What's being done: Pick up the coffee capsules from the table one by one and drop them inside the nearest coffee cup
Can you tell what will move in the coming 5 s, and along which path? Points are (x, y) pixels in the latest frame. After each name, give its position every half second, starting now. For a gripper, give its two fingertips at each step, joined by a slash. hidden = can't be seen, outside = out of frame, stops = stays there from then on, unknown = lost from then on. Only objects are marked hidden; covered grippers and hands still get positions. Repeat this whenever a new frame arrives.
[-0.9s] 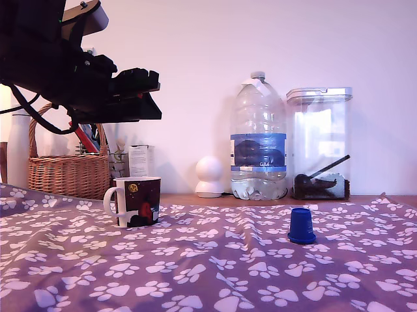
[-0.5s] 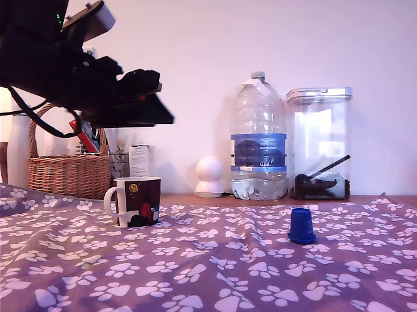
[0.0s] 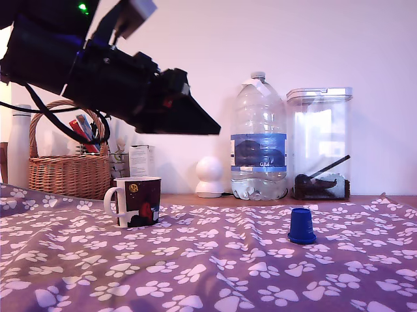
black robot gripper: (217, 132)/(220, 131) (217, 144)/(220, 144) (211, 159)/(213, 159) (229, 184)/(237, 184) (229, 193)/(255, 194) (247, 202)/(280, 203) (265, 210)/(306, 213) (282, 212)/(326, 212) (286, 221)/(328, 220) (297, 222)/(319, 221) (303, 217)/(316, 217)

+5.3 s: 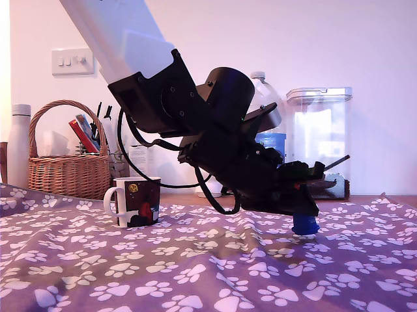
blue coffee capsule: (304, 218) (292, 160) (247, 117) (177, 115) (118, 128) (117, 127) (125, 148) (134, 169) hidden hidden hidden
black robot gripper: (304, 213)/(317, 213) (291, 155)/(304, 154) (245, 113)/(257, 112) (175, 112)/(186, 111) (117, 125)/(129, 125) (117, 125)/(129, 125) (125, 146)/(137, 146) (132, 167)/(144, 167) (137, 150)/(148, 150) (141, 132)/(151, 132) (146, 115)/(155, 115)

